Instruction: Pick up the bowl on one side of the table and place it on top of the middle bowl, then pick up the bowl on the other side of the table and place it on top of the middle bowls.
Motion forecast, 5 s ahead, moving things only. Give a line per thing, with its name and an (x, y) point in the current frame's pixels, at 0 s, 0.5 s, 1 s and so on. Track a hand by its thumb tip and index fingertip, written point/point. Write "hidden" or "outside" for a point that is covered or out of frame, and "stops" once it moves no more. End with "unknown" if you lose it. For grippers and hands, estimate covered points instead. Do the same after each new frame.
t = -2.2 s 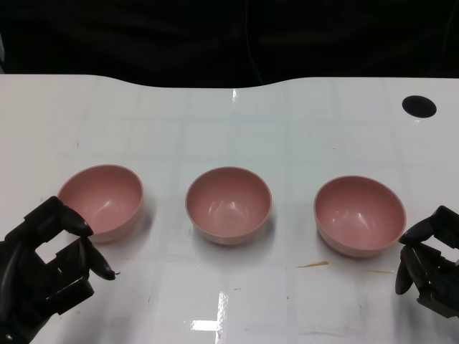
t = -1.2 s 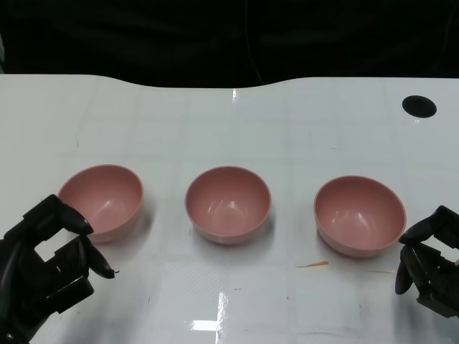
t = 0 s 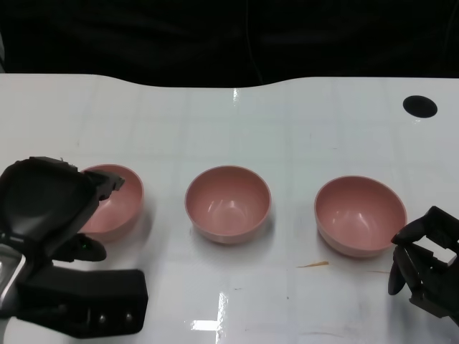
pink bowl: (100, 203) (100, 203) (99, 203) (96, 202) (98, 180) (104, 152) (131, 127) (189, 123) (218, 152) (230, 164) (230, 172)
left robot hand: (105, 254)/(123, 182) (114, 248)/(130, 188) (108, 255)/(125, 208) (104, 249)/(121, 216) (107, 224)/(116, 194) (109, 200)/(112, 169) (120, 179)/(130, 149) (159, 170)/(183, 147) (188, 194)/(215, 175) (202, 207)/(227, 186) (203, 214)/(229, 193)
right robot hand: (398, 249)/(393, 241) (398, 249)/(393, 241) (399, 250)/(393, 242) (399, 250)/(394, 243) (399, 250)/(394, 243) (399, 250)/(394, 243) (398, 251)/(393, 244) (393, 252)/(388, 245) (385, 255)/(379, 248) (375, 256)/(369, 249) (371, 257)/(365, 249)

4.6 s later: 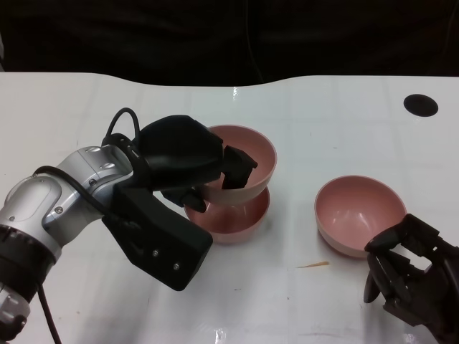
pink bowl: (232, 166) (229, 174) (226, 182) (223, 190) (228, 187) (232, 184) (229, 189) (223, 192) (219, 191) stops
pink bowl: (228, 205) (228, 205) (228, 205) (228, 205) (227, 202) (227, 200) (226, 197) (223, 197) stops
left robot hand: (204, 209)/(229, 188) (202, 215)/(228, 195) (200, 221)/(227, 203) (198, 227)/(226, 211) (204, 223)/(231, 207) (210, 219)/(236, 204) (213, 223)/(243, 202) (216, 237)/(254, 194) (213, 256)/(254, 196) (212, 270)/(253, 195) (220, 266)/(263, 180)

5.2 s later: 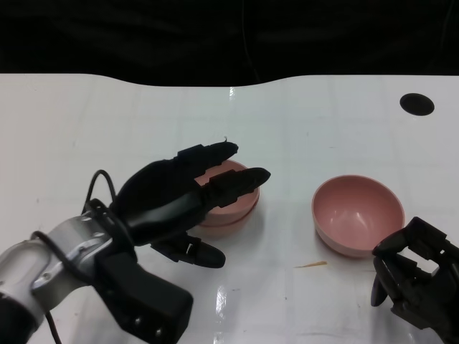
left robot hand: (224, 261)/(270, 174) (181, 239)/(209, 234) (127, 256)/(147, 275) (113, 295)/(115, 288) (115, 289)/(113, 285) (115, 276)/(107, 277) (117, 275)/(108, 275) (118, 274)/(109, 274) (120, 272)/(113, 274) (120, 272)/(114, 273) (122, 271)/(117, 272)
right robot hand: (378, 259)/(373, 252) (379, 259)/(375, 252) (387, 252)/(380, 243) (387, 241)/(376, 221) (364, 261)/(344, 212) (354, 273)/(333, 204) (348, 271)/(326, 208) (341, 269)/(318, 211) (341, 262)/(317, 206) (349, 267)/(327, 212) (352, 267)/(335, 219)

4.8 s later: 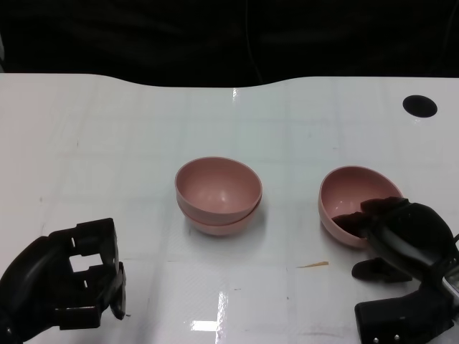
pink bowl: (362, 207) (360, 206) (351, 200) (319, 174) (286, 148) (256, 130) (234, 145) (221, 164) (221, 173) (225, 168) (221, 171)
left robot hand: (121, 271)/(115, 272) (124, 272)/(120, 272) (127, 273)/(124, 272) (129, 275)/(126, 273) (130, 277)/(128, 274) (132, 278)/(130, 275) (134, 280)/(131, 277) (137, 280)/(133, 278) (139, 282)/(136, 279) (141, 285)/(138, 281) (142, 286)/(139, 282)
right robot hand: (353, 272)/(333, 219) (350, 260)/(338, 219) (342, 246)/(337, 214) (317, 222)/(309, 188) (292, 198)/(280, 163) (268, 182)/(253, 146) (249, 196)/(232, 163) (239, 213)/(218, 183) (239, 220)/(218, 193) (240, 214)/(221, 186) (235, 218)/(217, 191)

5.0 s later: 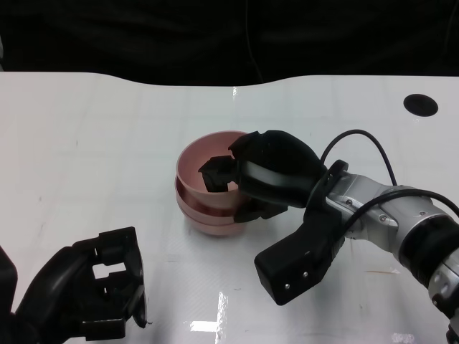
pink bowl: (221, 171) (219, 173) (217, 173) (217, 182) stops
left robot hand: (142, 286)/(139, 282) (143, 287)/(141, 282) (144, 287)/(143, 282) (145, 287)/(144, 282) (145, 286)/(144, 282) (145, 285)/(145, 280) (145, 285)/(145, 280) (144, 285)/(144, 280) (141, 284)/(141, 279) (136, 279)/(135, 274) (127, 270)/(125, 267)
right robot hand: (235, 218)/(217, 191) (232, 221)/(214, 193) (229, 222)/(211, 196) (227, 227)/(191, 174) (228, 230)/(183, 163) (233, 233)/(188, 163) (241, 244)/(197, 176) (252, 230)/(211, 159) (281, 209)/(253, 158) (323, 213)/(308, 197) (355, 238)/(342, 238)

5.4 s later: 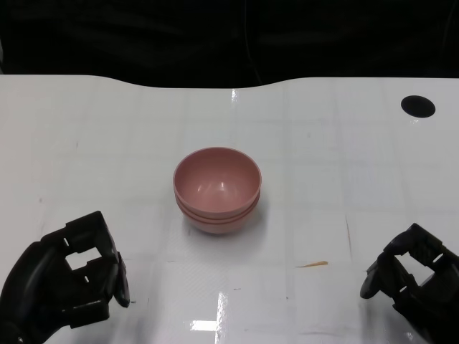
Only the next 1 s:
left robot hand: (119, 262)/(117, 261) (108, 254)/(104, 253) (100, 246)/(95, 245)
right robot hand: (381, 258)/(369, 271) (398, 255)/(379, 270) (412, 250)/(392, 265)

